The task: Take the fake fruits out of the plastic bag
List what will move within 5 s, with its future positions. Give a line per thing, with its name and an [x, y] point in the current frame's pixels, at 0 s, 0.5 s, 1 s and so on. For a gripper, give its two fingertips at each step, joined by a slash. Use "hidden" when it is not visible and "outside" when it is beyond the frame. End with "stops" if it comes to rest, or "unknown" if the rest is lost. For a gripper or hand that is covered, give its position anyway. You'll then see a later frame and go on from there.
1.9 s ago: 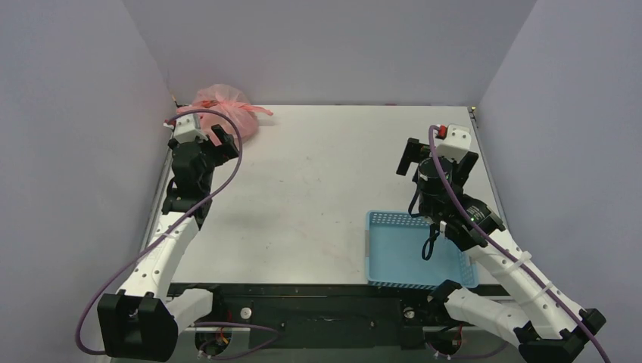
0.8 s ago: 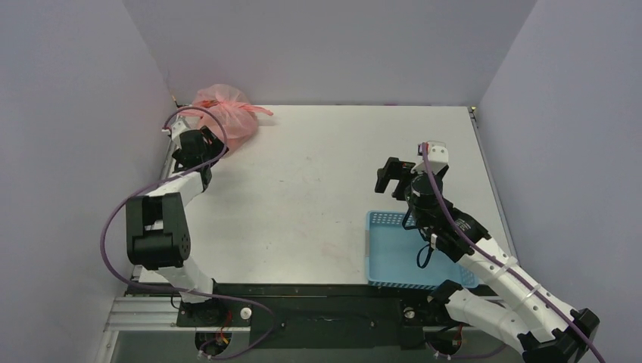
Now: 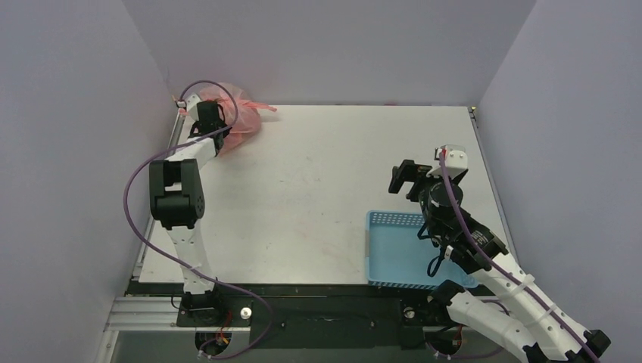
pink plastic bag: [228, 116] [258, 170] [282, 204] [280, 208] [280, 210] [280, 210] [280, 211] [280, 216] [281, 219] [288, 206] [292, 201]
robot's left gripper: [223, 128]/[223, 128] [264, 180]/[264, 180] [275, 228]/[275, 228] [263, 212]/[273, 209] [264, 200]/[278, 202] [272, 201]/[285, 205] [275, 203]/[275, 203] [277, 207]/[277, 207] [270, 205]/[270, 205] [262, 198]/[262, 198] [274, 196]/[284, 201]
robot's right gripper: [394, 167]/[427, 172] [375, 174]/[404, 176] [334, 200]/[361, 195] [304, 211]/[329, 205] [293, 190]/[312, 193] [289, 188]/[308, 191] [287, 182]/[305, 187] [276, 185]/[292, 189] [289, 194]/[289, 194] [318, 164]/[318, 164] [315, 168]/[315, 168]

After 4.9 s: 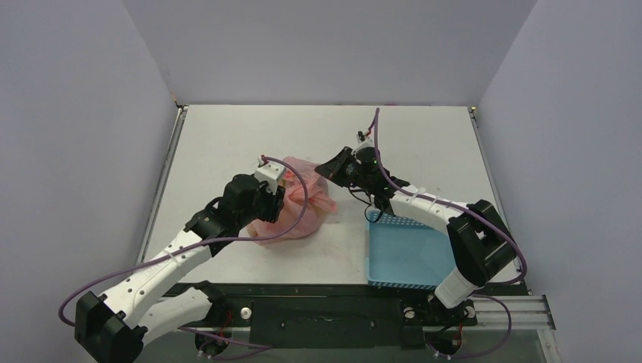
pink plastic bag: [292, 201] [291, 204] [292, 205] [294, 204] [297, 198] [294, 199] [293, 197] [301, 190] [303, 193] stops
robot's left gripper: [273, 197]/[282, 202] [286, 183]/[297, 188] [290, 192]/[298, 197] [280, 190]/[280, 190] [272, 183]/[272, 183] [273, 183]/[273, 183] [275, 188]/[275, 188] [255, 178]/[255, 178] [257, 178]/[257, 178] [269, 184]/[280, 187] [287, 216]/[299, 226]
robot's right gripper: [315, 168]/[315, 168] [315, 170]/[315, 170] [312, 176]/[312, 176] [328, 172]/[328, 172] [330, 177]/[339, 179] [305, 184]/[317, 189] [299, 184]/[302, 186] [327, 154]/[327, 154] [331, 172]/[331, 172] [331, 176]/[331, 176] [331, 178]/[331, 178]

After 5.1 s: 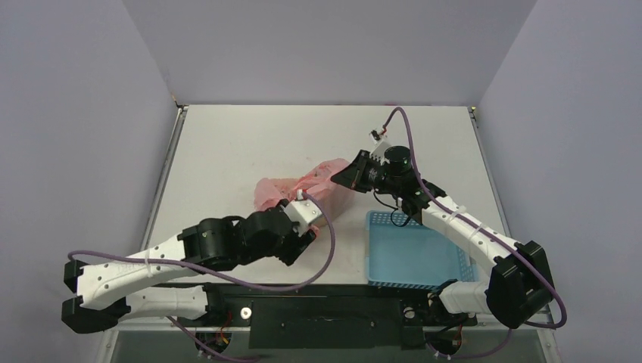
pink plastic bag: [305, 196] [304, 196] [304, 196] [302, 195] [305, 198] [297, 202] [295, 202] [298, 202] [299, 201] [294, 198] [279, 191]
robot's left gripper: [293, 227]/[304, 241] [299, 219]/[308, 235] [306, 218]/[309, 224] [305, 218]/[308, 224] [271, 197]/[271, 197] [236, 211]/[236, 211] [247, 212]/[247, 212] [258, 211]/[258, 211] [253, 212]/[253, 212] [242, 209]/[242, 209] [193, 190]/[193, 190]
robot's right gripper: [331, 178]/[331, 178] [331, 178]/[331, 178] [330, 179]/[330, 179] [327, 180]/[327, 180] [320, 179]/[320, 179] [317, 193]/[323, 194] [307, 205]/[328, 205] [281, 210]/[301, 219] [278, 197]/[287, 207] [281, 193]/[281, 193] [283, 126]/[283, 126]

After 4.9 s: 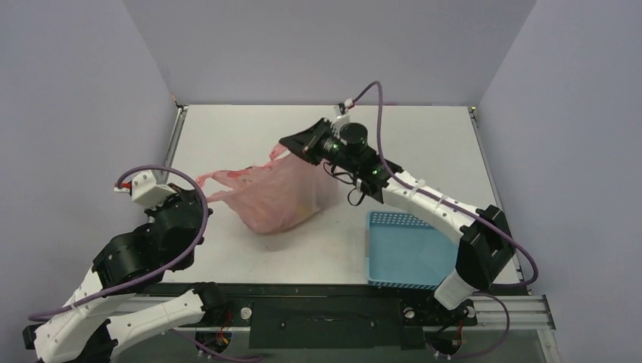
yellow fake bananas: hidden [272, 191] [281, 196] stops
robot's left gripper: [197, 190]/[197, 190] [215, 225]/[215, 225] [232, 236]/[232, 236] [232, 236]/[232, 236] [237, 237]/[237, 237] [235, 239]/[235, 239] [235, 243]/[235, 243] [235, 244]/[237, 243] [228, 202]/[244, 200] [254, 199]/[271, 198] [273, 214]/[287, 214]
robot's right gripper: [280, 141]/[280, 141] [310, 168]/[310, 169] [343, 183]/[358, 184] [305, 188]/[326, 193] [273, 207]/[292, 214] [279, 218]/[288, 220] [281, 216]/[295, 218] [283, 223]/[283, 223] [280, 226]/[280, 226] stops

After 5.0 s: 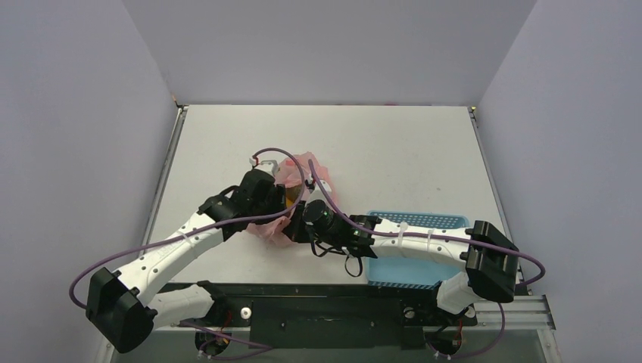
pink plastic bag: [287, 201] [286, 201] [278, 207] [269, 213] [268, 214] [271, 214] [273, 216] stops
yellow fake bananas: [285, 199] [276, 199] [271, 206] [260, 212] [262, 208] [266, 208] [270, 211] [270, 211] [270, 211] hidden hidden
robot's left gripper: [274, 215]/[287, 215] [264, 203]/[264, 203] [234, 201]/[234, 201] [221, 212]/[221, 212] [229, 223]/[237, 216] [244, 239]/[244, 239] [251, 248]/[251, 248] stops
robot's right gripper: [282, 230]/[282, 230] [282, 230]/[282, 230] [286, 239]/[286, 239] [298, 261]/[298, 261] [282, 259]/[296, 254] [294, 229]/[306, 227] [300, 221]/[318, 215] [261, 223]/[280, 216] [258, 224]/[280, 214] [270, 226]/[290, 215] [265, 227]/[285, 216]

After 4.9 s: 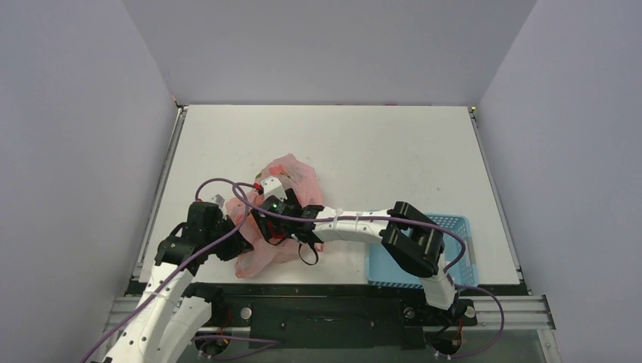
red round fake fruit: [279, 228] [279, 228] [278, 226] [291, 208] [377, 216] [394, 233] [386, 239] [385, 238] hidden [386, 231] hidden
robot's left gripper: [252, 247]/[252, 247] [252, 247]/[252, 247] [250, 247]/[250, 247] [248, 246]/[248, 246] [248, 245]/[248, 245] [248, 245]/[248, 245] [248, 245]/[248, 245] [250, 243]/[250, 243] [240, 241]/[240, 241] [237, 248]/[237, 248] [229, 258]/[229, 258]
robot's right gripper: [265, 226]/[285, 215] [266, 229]/[285, 218] [267, 228]/[286, 217] [268, 206]/[290, 197] [378, 205]/[400, 208] [387, 224]/[408, 232] [378, 230]/[398, 237] [379, 227]/[402, 235] [365, 220]/[392, 222] [267, 227]/[279, 219] [252, 230]/[259, 224]

